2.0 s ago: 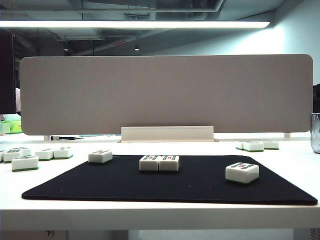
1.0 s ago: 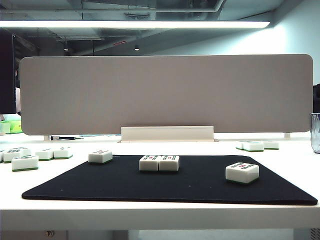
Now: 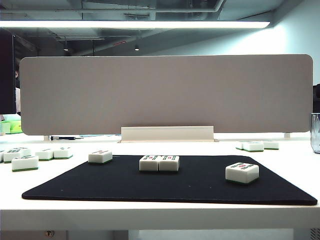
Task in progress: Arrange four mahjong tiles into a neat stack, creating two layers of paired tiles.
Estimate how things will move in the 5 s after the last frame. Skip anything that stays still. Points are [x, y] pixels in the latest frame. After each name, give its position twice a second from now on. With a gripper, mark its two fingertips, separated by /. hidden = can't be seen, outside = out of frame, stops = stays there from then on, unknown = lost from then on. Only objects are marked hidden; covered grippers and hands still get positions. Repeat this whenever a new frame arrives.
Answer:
robot's left gripper: outside outside outside outside [28, 2]/[28, 2] [101, 25]/[101, 25] [160, 58]/[162, 57] [201, 92]/[211, 92] [228, 151]/[223, 167] [242, 136]/[236, 154] [255, 135]/[249, 153]

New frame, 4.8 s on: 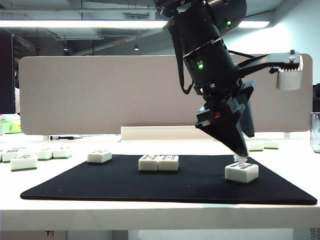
white and green mahjong tile: [242, 173] [242, 173] [242, 173] [242, 173] [241, 173] [240, 172] [232, 162] [172, 132] [168, 142] [167, 152] [167, 152]
robot's left gripper: [252, 134]/[245, 153] [252, 151]/[247, 170] [251, 150]/[269, 161] [227, 144]/[255, 147] [219, 154]/[248, 158] [223, 165]/[249, 169] [230, 149]/[245, 150] [163, 129]/[178, 128] [159, 146]/[175, 146] [152, 150]/[177, 150] [152, 150]/[176, 149]

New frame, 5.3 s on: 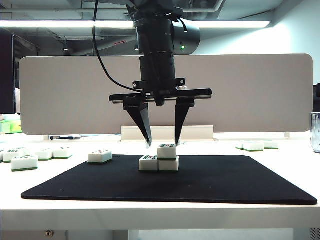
white and green mahjong tile: [100, 157] [100, 157] [100, 157] [100, 157] [100, 157] [100, 157] [107, 149] [130, 137] [145, 147] [148, 151] [150, 151]
robot's left gripper: [150, 144]/[174, 144] [142, 112]/[164, 111] [112, 113]/[115, 119] [103, 134]/[101, 141] [99, 143]/[91, 149] [100, 151]/[92, 158] [102, 157]/[97, 161] [134, 140]/[132, 142] [146, 147]/[144, 149] [149, 151]/[147, 154] [150, 151]/[148, 154]

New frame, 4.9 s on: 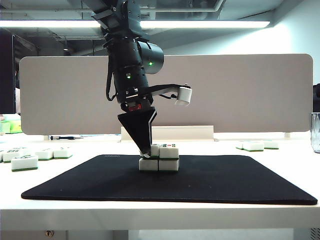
robot's left gripper: [150, 151]/[148, 154] [150, 151]/[148, 154] [150, 151]/[149, 154] [147, 131]/[150, 132] [92, 27]/[97, 27] [28, 37]/[31, 37] outside outside outside outside outside

